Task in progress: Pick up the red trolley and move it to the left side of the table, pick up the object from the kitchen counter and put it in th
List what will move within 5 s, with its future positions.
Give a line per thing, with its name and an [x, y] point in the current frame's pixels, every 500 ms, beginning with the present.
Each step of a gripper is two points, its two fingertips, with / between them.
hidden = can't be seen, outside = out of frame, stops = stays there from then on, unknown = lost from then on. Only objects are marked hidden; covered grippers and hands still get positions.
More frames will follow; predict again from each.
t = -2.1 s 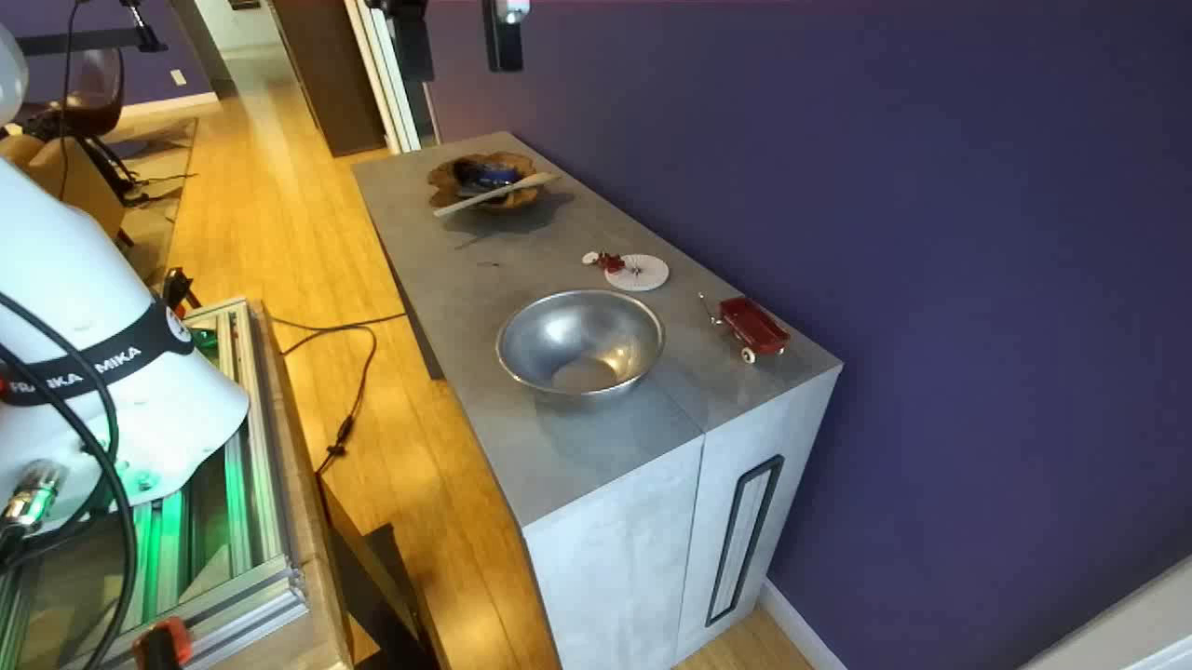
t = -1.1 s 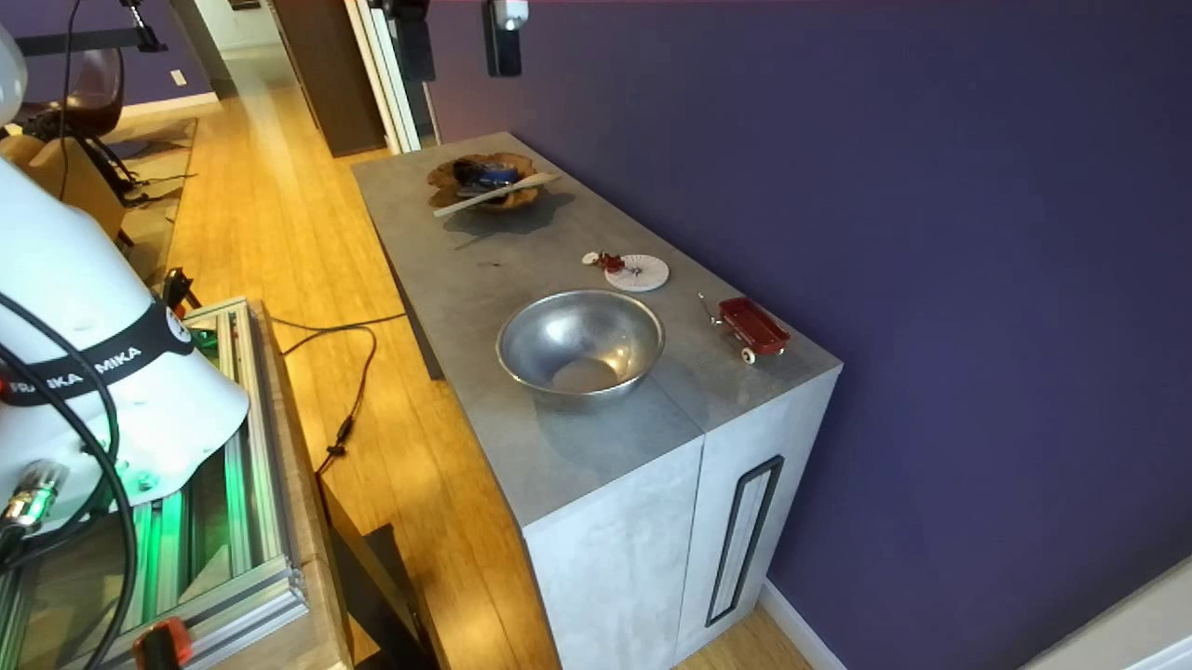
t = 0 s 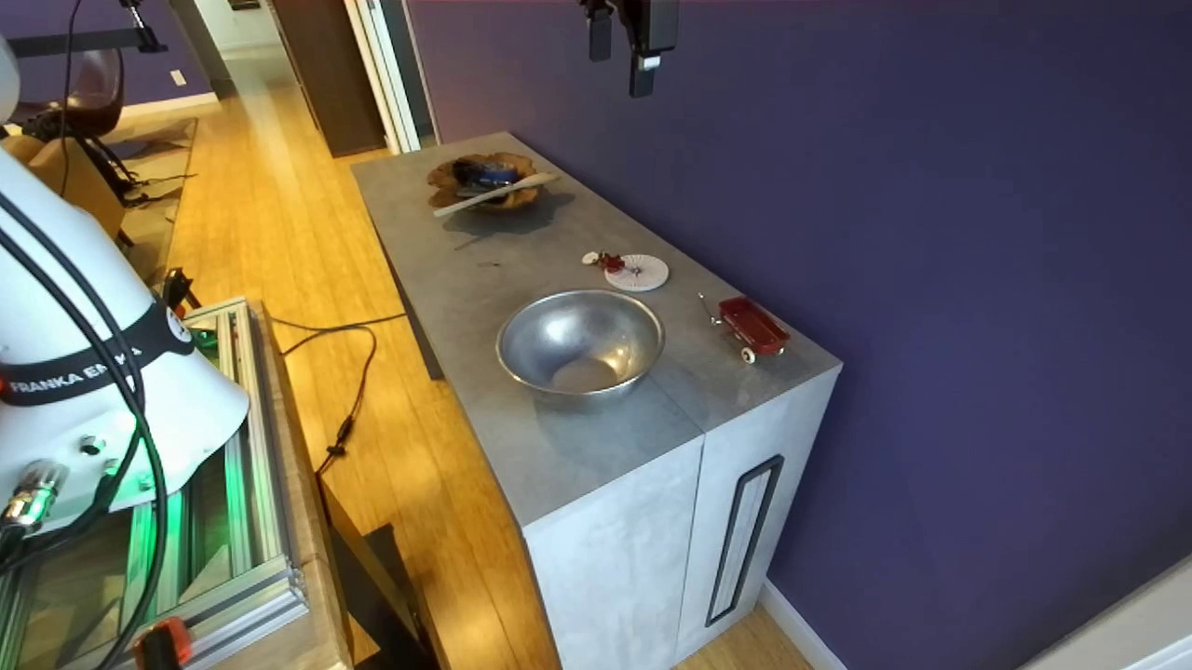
red toy trolley: [749, 328] [749, 328] [749, 328] [749, 328] [749, 328] [749, 328] [749, 328] [749, 328] [751, 328] [758, 329] [763, 301]
gripper: [642, 95]/[604, 63] [643, 146]/[623, 110] [653, 221]/[659, 182] [683, 262]/[709, 222] [685, 271]/[714, 231] [707, 292]/[739, 253] [705, 325]/[742, 290] [716, 326]/[755, 293] [732, 332]/[770, 300] [744, 340]/[767, 321] [752, 325]/[775, 305]

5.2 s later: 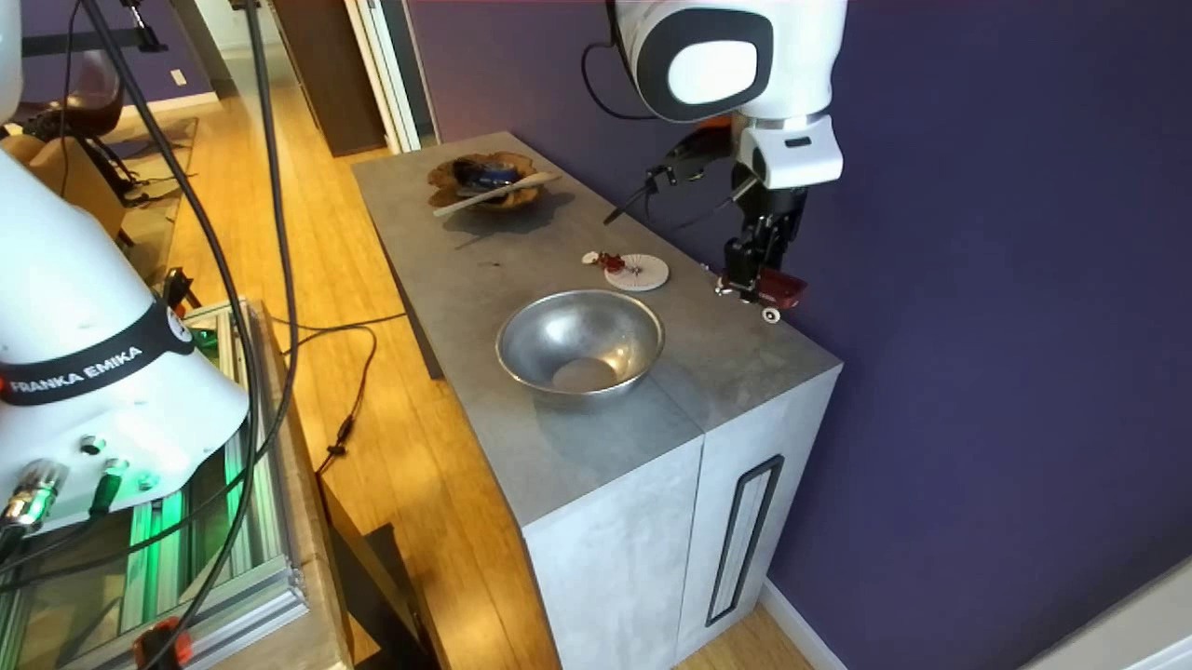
red toy trolley: [766, 289] [691, 263] [624, 239] [607, 232] [583, 246] [559, 261] [539, 273] stops
gripper: [750, 301]/[771, 280] [689, 273]/[697, 251] [629, 248]/[628, 226] [613, 241]/[607, 221] [554, 256]/[538, 242] [544, 267]/[523, 259] [552, 277]/[530, 268] [560, 275]/[535, 265] [552, 252]/[520, 232] [532, 234]/[507, 214] [498, 242]/[477, 222]

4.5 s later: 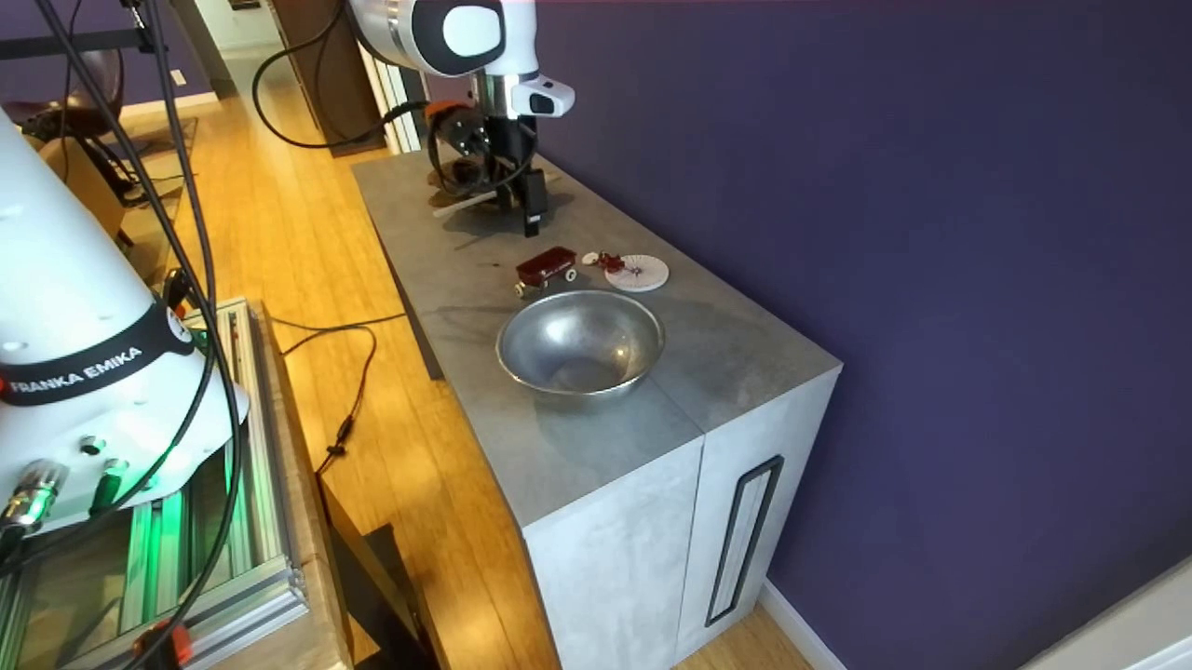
small thin dark object: [490, 264] [490, 264] [490, 264] [490, 264] [490, 264] [490, 264] [491, 261] [496, 256] [507, 237] [522, 234] [528, 241]
gripper: [532, 234]/[507, 214] [493, 243]/[473, 223] [464, 244]/[448, 220] [482, 257]/[468, 230] [488, 262]/[474, 236] [490, 265]/[481, 245] [490, 265]/[488, 260] [495, 263]/[495, 261] [507, 238]/[506, 236] [529, 234]/[527, 232] [535, 244]/[532, 243]

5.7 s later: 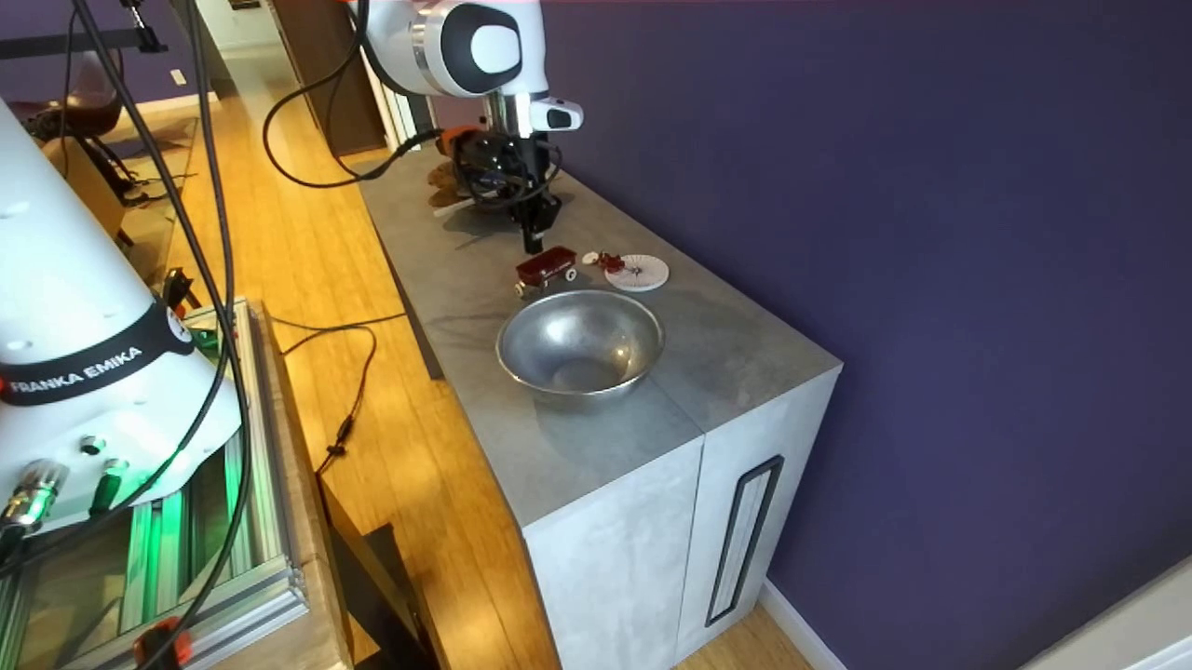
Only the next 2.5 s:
gripper: [536, 253]/[534, 251] [545, 255]/[542, 254] [553, 257]/[539, 252] [557, 236]/[526, 225] [519, 198]/[502, 180] [494, 176]/[486, 157]

